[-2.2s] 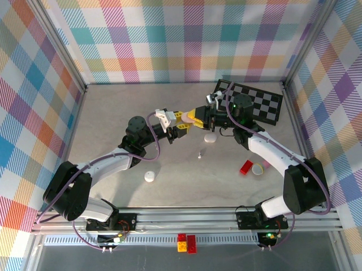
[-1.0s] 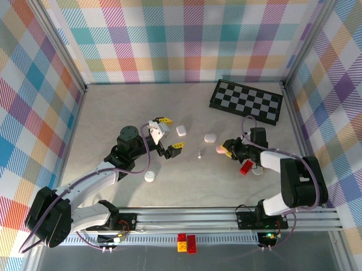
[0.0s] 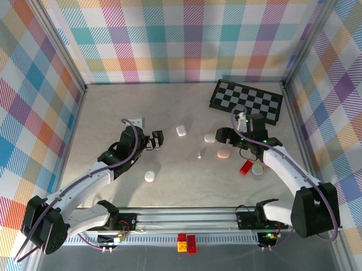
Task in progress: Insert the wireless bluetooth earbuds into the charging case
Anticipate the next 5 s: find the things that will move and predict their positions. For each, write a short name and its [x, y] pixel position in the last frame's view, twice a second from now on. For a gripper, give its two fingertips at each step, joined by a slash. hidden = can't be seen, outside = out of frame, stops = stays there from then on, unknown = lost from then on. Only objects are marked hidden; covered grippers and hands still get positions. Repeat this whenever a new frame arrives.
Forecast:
round white charging case: [150, 176] hidden hidden hidden hidden hidden [180, 134] [187, 126] [189, 122] stops
robot's left gripper: [138, 134]/[158, 132] [105, 149]/[122, 136] [89, 160]/[101, 141] [90, 160]/[101, 142] [90, 160]/[101, 142] [95, 156]/[108, 138] [134, 132]/[154, 127] [167, 130]/[184, 138] [181, 129]/[192, 137] [183, 123]/[194, 130] [183, 121]/[193, 127]
robot's right gripper: [216, 135]/[229, 138] [173, 160]/[185, 148] [148, 180]/[154, 164] [148, 183]/[153, 169] [149, 180]/[152, 171] [162, 156]/[169, 152] [177, 134]/[183, 136] [187, 121]/[191, 125] [188, 118]/[191, 123] stops

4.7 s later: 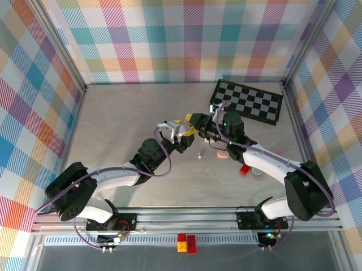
round white charging case: [189, 122] [188, 122] [188, 122] [189, 121] [190, 123] [190, 127] [192, 133] [194, 135] [195, 132] [198, 130] [199, 128]
robot's left gripper: [182, 122]/[193, 129] [184, 121]/[194, 126] [186, 121]/[192, 124] [187, 121]/[191, 123] [188, 123]/[193, 126] [188, 126]/[193, 129] [177, 118]/[187, 124] [167, 122]/[183, 129] [166, 123]/[180, 132] [173, 123]/[187, 139] [190, 126]/[196, 139]
robot's right gripper: [187, 118]/[190, 122] [186, 119]/[189, 123] [187, 118]/[190, 122] [188, 118]/[190, 122] [190, 121]/[192, 124] [192, 126]/[193, 128] [196, 132]/[197, 133] [195, 136]/[197, 136] [198, 129]/[200, 130] [204, 124]/[205, 126] [204, 125]/[204, 127]

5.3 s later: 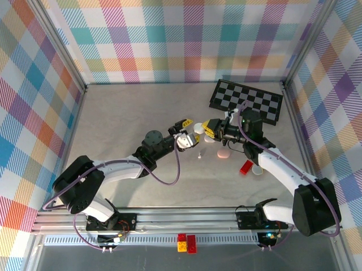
round white charging case: [199, 128] [200, 128] [201, 130] [196, 121] [195, 122] [196, 125] [194, 127] [194, 128] [192, 130] [189, 132] [185, 132]
robot's left gripper: [193, 122]/[199, 134] [198, 125]/[201, 133] [200, 129]/[202, 134] [194, 123]/[196, 125] [192, 121]/[192, 123] [194, 125]/[194, 126] [195, 124]/[195, 131] [195, 132]/[196, 137] [195, 134]/[195, 137] [193, 137]/[193, 140] [187, 136]/[188, 139]
robot's right gripper: [203, 125]/[204, 127] [203, 125]/[204, 127] [204, 126]/[206, 131] [209, 119]/[215, 123] [207, 127]/[212, 121] [198, 128]/[199, 124] [197, 129]/[197, 128] [195, 131]/[196, 130] [194, 132]/[197, 126] [193, 125]/[200, 117] [214, 123]/[224, 122]

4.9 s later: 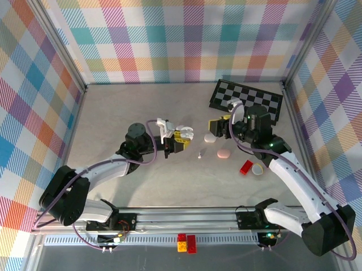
round white charging case: [187, 133] [182, 130] [179, 130] [175, 129] [169, 127] [165, 126] [161, 129] [156, 132] [156, 132] [155, 129] [165, 129]
robot's left gripper: [189, 137]/[189, 140] [183, 133]/[184, 136] [181, 134]/[182, 137] [180, 133]/[181, 136] [178, 129]/[179, 132] [160, 129]/[163, 131] [156, 131]/[158, 133] [158, 136]/[160, 138] [158, 135]/[160, 137] [158, 132]/[160, 135] [168, 133]/[170, 136]
robot's right gripper: [209, 122]/[219, 119] [208, 142]/[218, 143] [186, 146]/[194, 145] [189, 152]/[197, 151] [196, 161]/[205, 160] [194, 152]/[204, 150] [194, 158]/[202, 153] [197, 160]/[203, 157] [197, 160]/[201, 158] [197, 160]/[201, 158] [198, 149]/[202, 148]

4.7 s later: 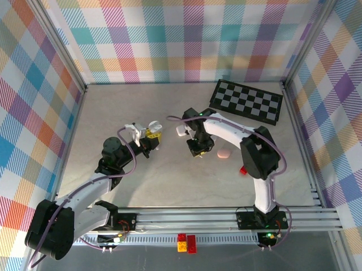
round white charging case: [155, 127] [172, 130] [184, 131] [190, 131] [191, 131] [191, 131] [181, 126] [157, 114] [136, 105] [133, 106] [129, 107]
white earbud: [201, 156] [203, 146] [201, 137] [196, 132] [193, 132] [192, 132] [182, 127] [157, 116] [137, 107] [133, 108] [130, 109]
robot's left gripper: [158, 131]/[161, 133] [174, 133]/[176, 135] [188, 137]/[190, 140] [194, 134]/[196, 137] [194, 135]/[196, 137] [194, 134]/[196, 137] [194, 133]/[196, 135] [164, 119]/[167, 121] [136, 106]/[139, 107] [130, 109]/[133, 110] [132, 111]/[135, 112]
robot's right gripper: [196, 155]/[200, 154] [200, 145]/[203, 145] [199, 133]/[202, 133] [195, 129]/[197, 129] [194, 127]/[196, 127] [193, 129]/[196, 129] [194, 127]/[200, 128] [189, 130]/[196, 130] [162, 141]/[168, 140] [154, 145]/[159, 144] [155, 147]/[157, 147]

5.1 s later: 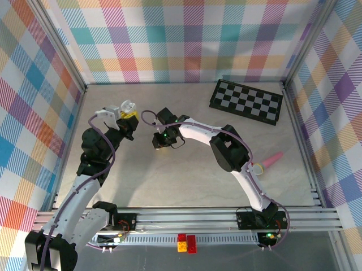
round white charging case: [128, 107] [130, 108] [131, 108] [128, 110] [126, 112] [129, 113] [132, 113] [133, 113] [133, 113] [133, 113] [139, 115]
white earbud: [129, 110] [131, 110] [132, 110] [129, 112] [128, 114] [131, 115] [133, 116] [134, 116] [134, 115] [135, 115] [140, 117]
white earbud: [157, 148] [163, 150] [168, 153] [169, 153] [170, 153] [178, 153] [181, 154] [181, 155] [181, 155] [181, 155] hidden
robot's left gripper: [132, 111]/[135, 112] [133, 111]/[136, 112] [135, 112]/[138, 113] [132, 113]/[135, 114] [130, 115]/[133, 115] [134, 116]/[137, 117] [136, 117]/[139, 118] [137, 116]/[140, 117] [137, 117]/[140, 117] [137, 117]/[140, 117] [141, 118]/[143, 119]
robot's right gripper: [155, 147]/[158, 146] [169, 152]/[171, 151] [191, 161]/[195, 161] [167, 146]/[173, 145] [167, 152]/[171, 150] [177, 149]/[182, 148] [178, 148]/[185, 147] [179, 152]/[185, 151] [179, 154]/[183, 153] [180, 154]/[183, 153] [184, 148]/[187, 148]

